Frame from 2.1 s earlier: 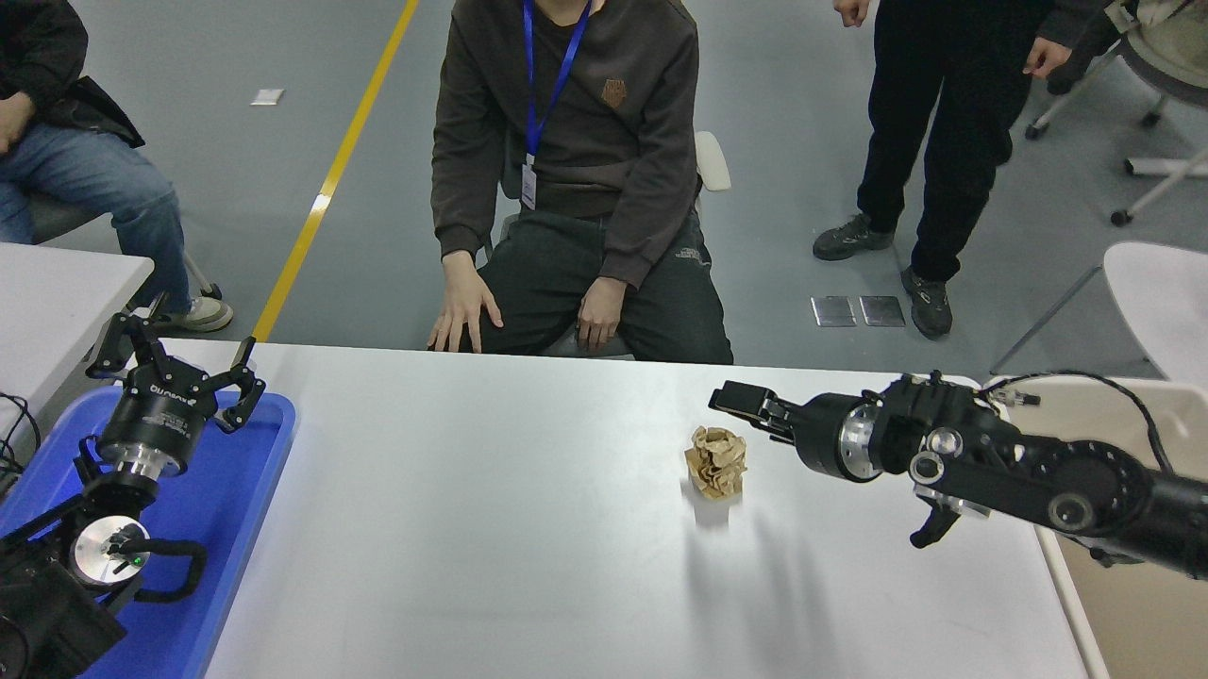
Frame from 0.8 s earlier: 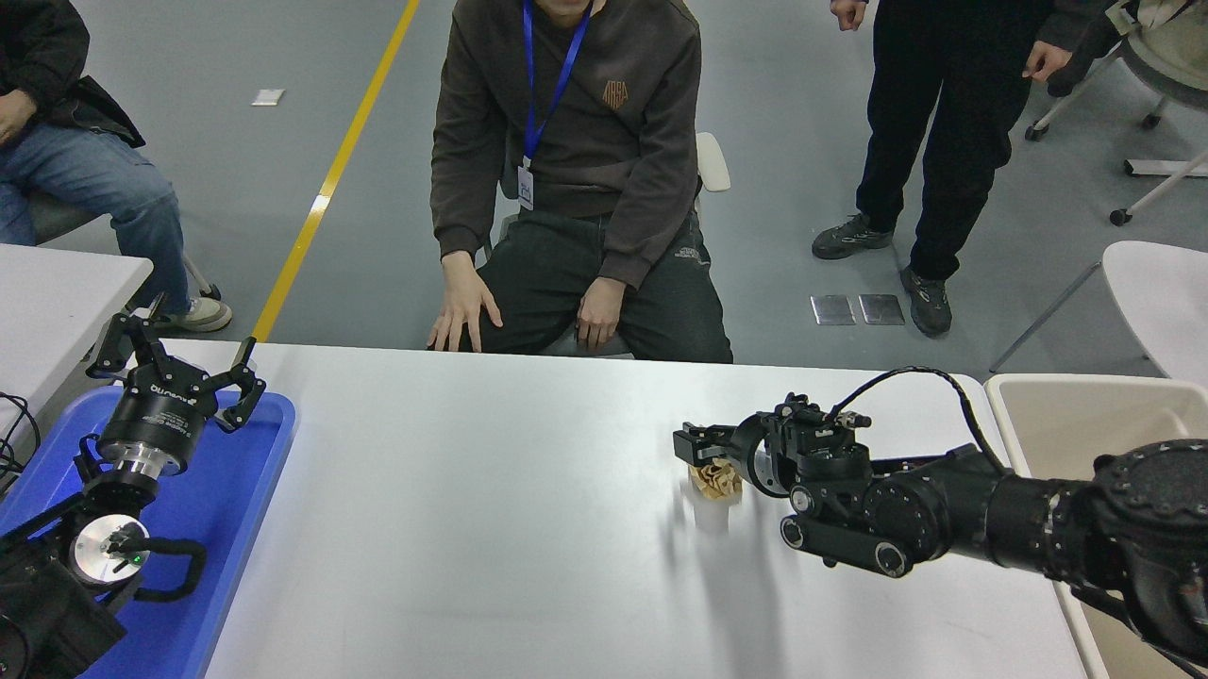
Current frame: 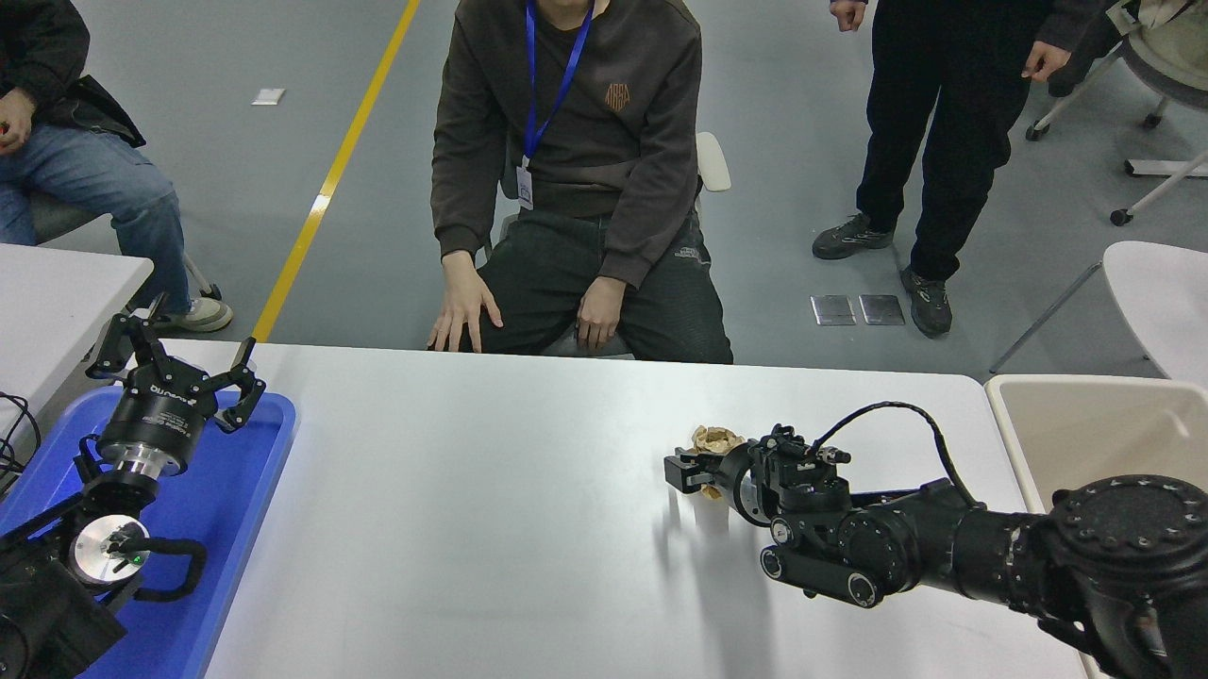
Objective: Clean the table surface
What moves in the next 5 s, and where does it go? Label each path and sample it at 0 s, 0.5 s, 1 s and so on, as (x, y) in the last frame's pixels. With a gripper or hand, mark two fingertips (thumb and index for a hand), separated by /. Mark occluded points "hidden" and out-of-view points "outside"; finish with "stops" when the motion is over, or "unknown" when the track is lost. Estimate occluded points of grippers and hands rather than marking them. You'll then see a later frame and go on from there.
crumpled brown paper ball: (715, 462) (730, 458) (727, 462) (714, 457) (716, 438) (777, 395) (852, 347) (917, 320) (1046, 346) (1175, 390) hidden
right gripper: (668, 471)/(681, 453) (689, 468)/(706, 449) (697, 476)/(709, 459) (686, 469)/(697, 455) (694, 444)/(704, 433) (759, 392)/(770, 384) (835, 338)/(846, 332) (900, 307)/(913, 302) (1038, 330)/(1051, 324) (1177, 371)/(1187, 365) outside
left hand: (500, 324)/(478, 351) (500, 324)/(478, 351) (500, 324)/(478, 351) (497, 324)/(474, 351) (504, 326)/(482, 351) (477, 318)/(453, 345) (448, 309)/(422, 340) (459, 311)/(436, 341) (497, 321)/(477, 350) (515, 318)/(499, 351) (515, 319)/(500, 351)
right hand: (579, 330)/(583, 347) (579, 330)/(583, 347) (579, 330)/(583, 347) (575, 328)/(577, 345) (582, 330)/(584, 347) (559, 324)/(561, 341) (533, 319)/(537, 336) (544, 320)/(546, 337) (572, 324)/(574, 341) (585, 315)/(587, 332) (585, 313)/(589, 330)

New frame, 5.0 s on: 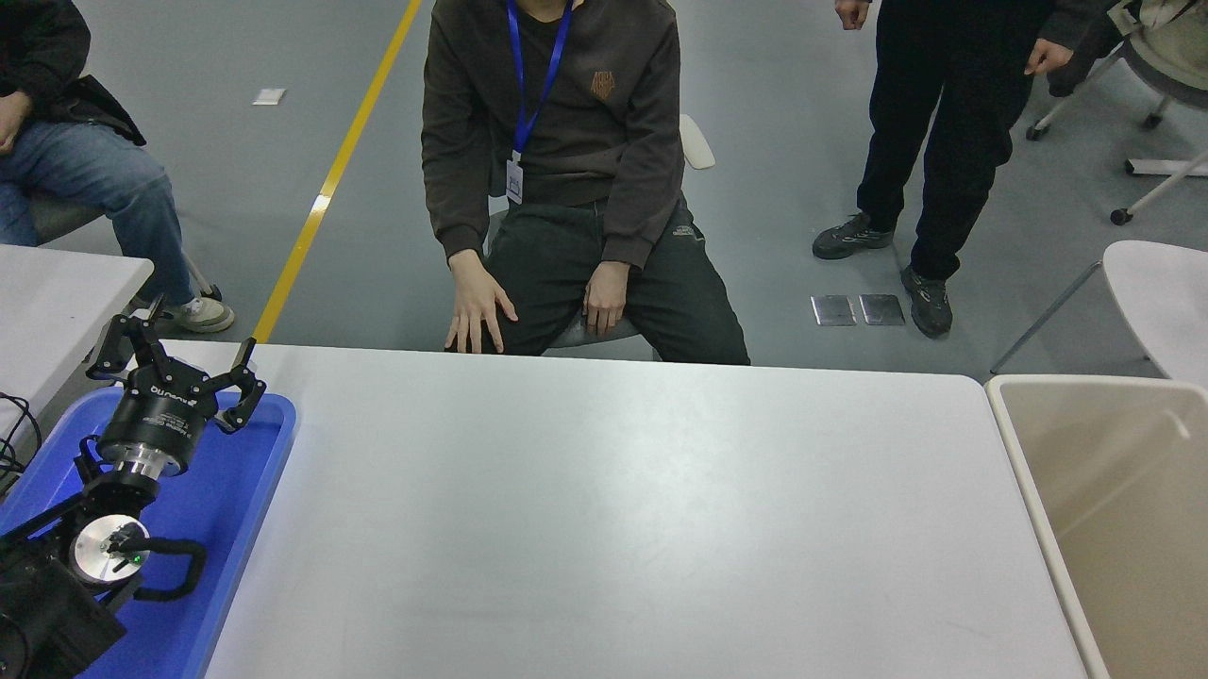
crumpled brown paper ball: hidden hidden hidden (1195, 536) (1172, 526) hidden hidden hidden hidden hidden hidden
right gripper: outside outside outside outside (1179, 518)/(1188, 493) (1180, 483)/(1181, 468) outside (1112, 419)/(1197, 362) (1045, 377)/(1135, 327) (968, 343)/(1061, 299) (938, 344)/(1024, 298)
left hand: (515, 319)/(500, 351) (515, 319)/(500, 351) (515, 319)/(500, 351) (515, 319)/(500, 351) (526, 312)/(512, 344) (560, 296)/(554, 328) (589, 294)/(587, 324) (630, 307)/(625, 332) (636, 304)/(626, 324) (625, 297)/(614, 316) (625, 297)/(613, 315)
right hand: (585, 313)/(589, 330) (585, 313)/(589, 330) (585, 313)/(589, 330) (585, 313)/(589, 330) (588, 312)/(591, 329) (597, 303)/(600, 322) (610, 294)/(614, 315) (634, 291)/(638, 311) (631, 288)/(635, 308) (619, 286)/(623, 306) (619, 285)/(623, 305)

